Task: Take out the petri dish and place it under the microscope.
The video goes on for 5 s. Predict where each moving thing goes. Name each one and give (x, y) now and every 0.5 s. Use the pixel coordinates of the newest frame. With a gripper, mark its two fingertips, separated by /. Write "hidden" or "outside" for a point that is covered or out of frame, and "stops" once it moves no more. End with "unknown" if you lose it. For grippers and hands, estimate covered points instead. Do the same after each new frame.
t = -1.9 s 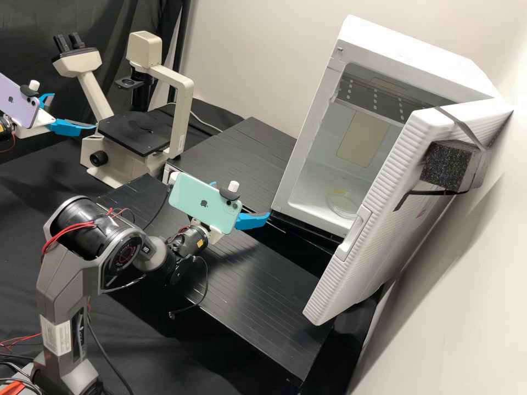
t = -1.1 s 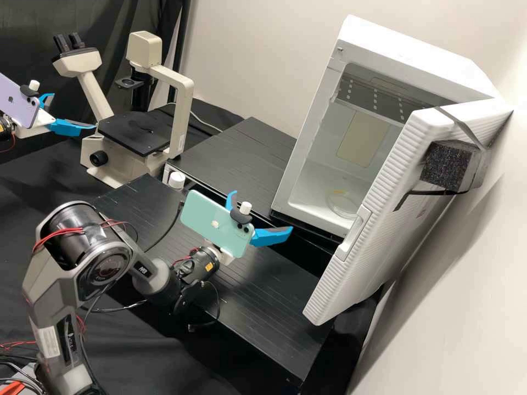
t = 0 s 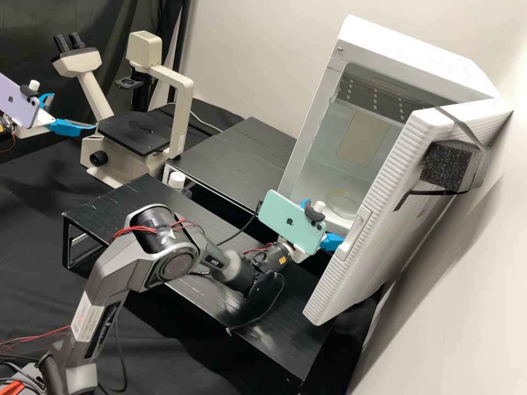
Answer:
robot's right gripper: (362, 240)/(308, 202) (370, 238)/(319, 196) (374, 240)/(324, 199) (377, 230)/(324, 191) (370, 225)/(318, 191) (371, 225)/(319, 190) (375, 221)/(321, 190) (375, 218)/(321, 189) (377, 224)/(325, 193) (374, 220)/(335, 197) (372, 220)/(333, 196)

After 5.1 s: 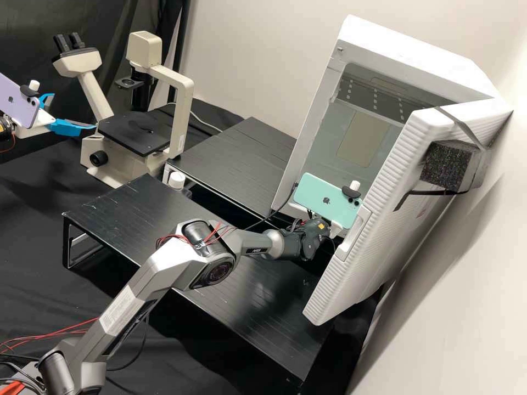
clear petri dish: (344, 204) (344, 203) (344, 202) (342, 200) (310, 198) (249, 182) (187, 155) (166, 143) (150, 133) (147, 130) (142, 129)
robot's right gripper: (372, 220)/(333, 196) (371, 219)/(333, 196) (368, 220)/(330, 195) (373, 218)/(332, 191) (339, 212)/(296, 186) (273, 185)/(225, 165) (215, 155)/(166, 142) (192, 146)/(146, 132) (176, 136)/(130, 125) (173, 139)/(129, 128) (164, 129)/(121, 122)

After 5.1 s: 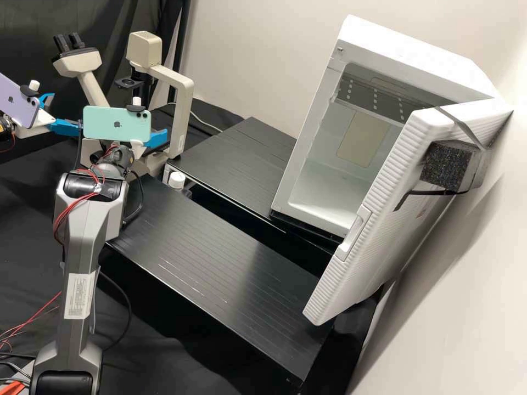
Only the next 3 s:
robot's right gripper: (164, 131)/(121, 125) (167, 130)/(125, 121) (168, 134)/(128, 124) (166, 133)/(127, 123) (173, 135)/(120, 124) (169, 140)/(115, 128) (172, 141)/(113, 131)

